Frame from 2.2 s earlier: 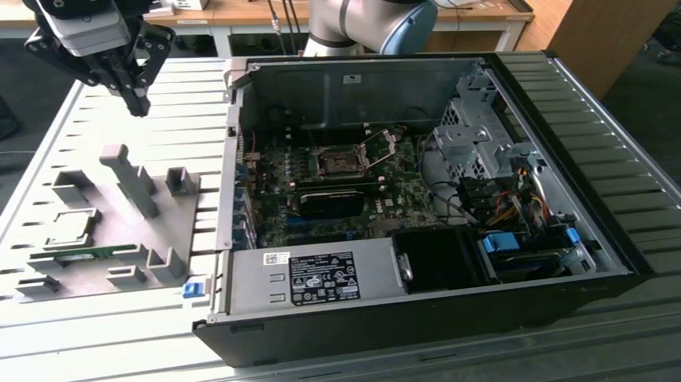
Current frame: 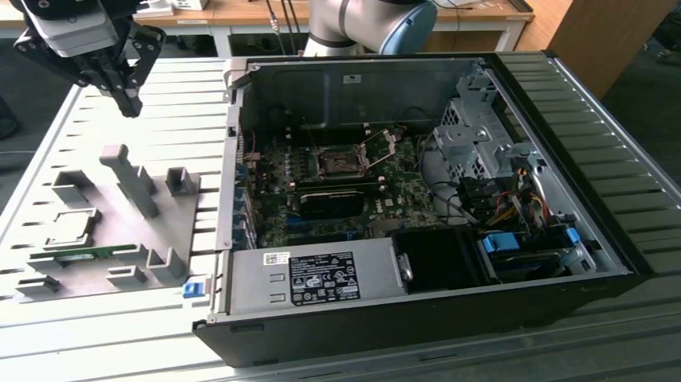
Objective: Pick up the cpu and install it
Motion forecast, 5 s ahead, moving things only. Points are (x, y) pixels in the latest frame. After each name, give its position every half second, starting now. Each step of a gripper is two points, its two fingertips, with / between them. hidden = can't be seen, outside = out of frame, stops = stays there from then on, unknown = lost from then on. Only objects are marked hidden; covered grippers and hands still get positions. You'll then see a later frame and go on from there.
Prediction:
gripper: (136, 131)/(135, 131) (134, 131)/(133, 131) (131, 132)/(131, 132) (128, 132)/(127, 132) (125, 133)/(124, 133) (121, 133)/(120, 133) (115, 134)/(115, 134) (109, 135)/(108, 135) (103, 136)/(102, 136) (98, 137)/(97, 137) (93, 137)/(93, 137)

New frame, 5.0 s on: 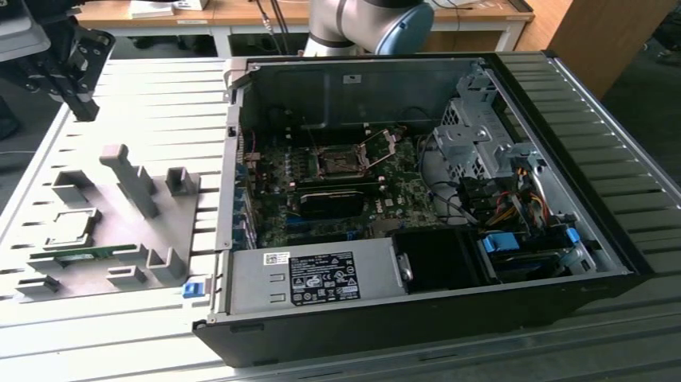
gripper: (93, 137)/(93, 137) (88, 138)/(88, 138) (84, 139)/(84, 139) (81, 139)/(80, 139) (77, 140)/(77, 140) (74, 141)/(73, 141) (69, 141)/(68, 141) (64, 142)/(63, 142) (59, 143)/(59, 143) (55, 144)/(54, 144) (50, 144)/(50, 144)

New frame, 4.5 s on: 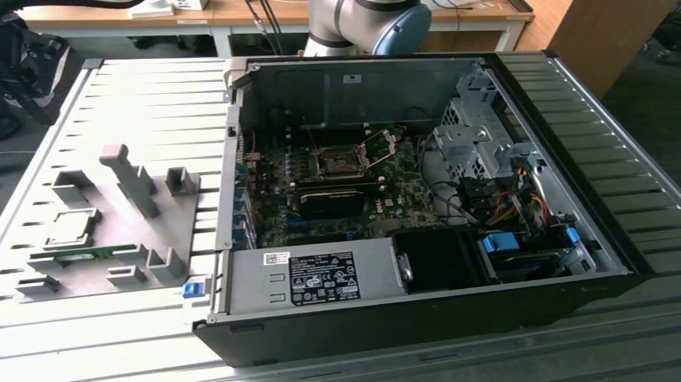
gripper: (55, 144)/(54, 144) (50, 144)/(50, 144) (46, 145)/(45, 145) (42, 146)/(41, 146) (38, 146)/(37, 146) (34, 147)/(33, 147) (30, 147)/(29, 147) (26, 148)/(25, 148) (22, 148)/(22, 149) (18, 149)/(18, 149) (14, 150)/(14, 150)

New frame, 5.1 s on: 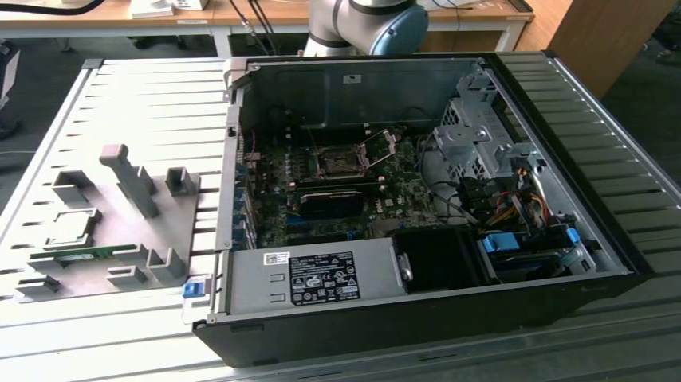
gripper: (14, 150)/(13, 150) (10, 150)/(10, 150) (6, 151)/(6, 151) outside outside outside outside outside outside stops

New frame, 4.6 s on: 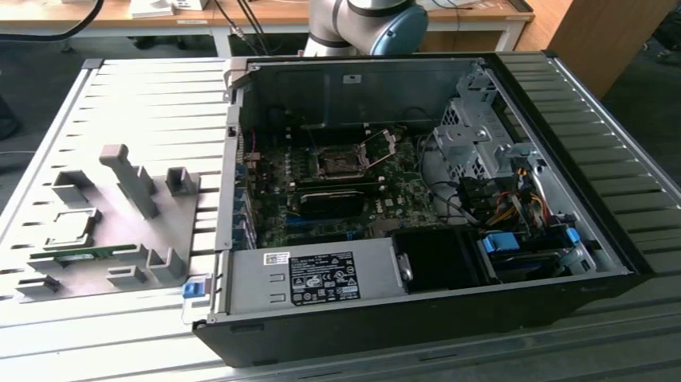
gripper: outside outside outside (0, 168)/outside (2, 170)/(2, 170) (4, 171)/(4, 171) (6, 173)/(6, 173) (8, 174)/(8, 174) (10, 176)/(10, 176) stops

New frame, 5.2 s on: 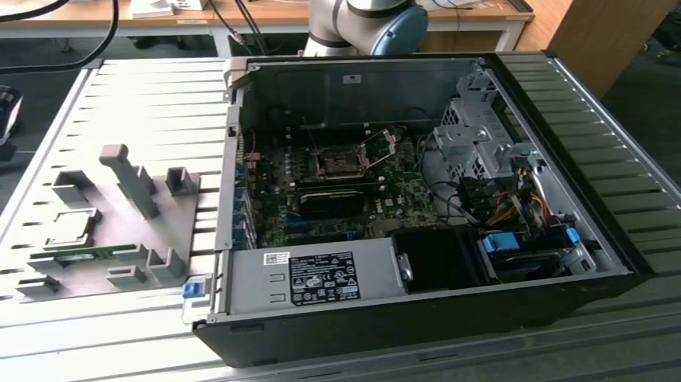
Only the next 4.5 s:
gripper: (14, 179)/(14, 179) (16, 181)/(15, 181) (17, 182)/(17, 182) (18, 183)/(18, 183) (20, 183)/(19, 183) (21, 185)/(21, 185) (23, 186)/(22, 186) (24, 187)/(24, 187) stops

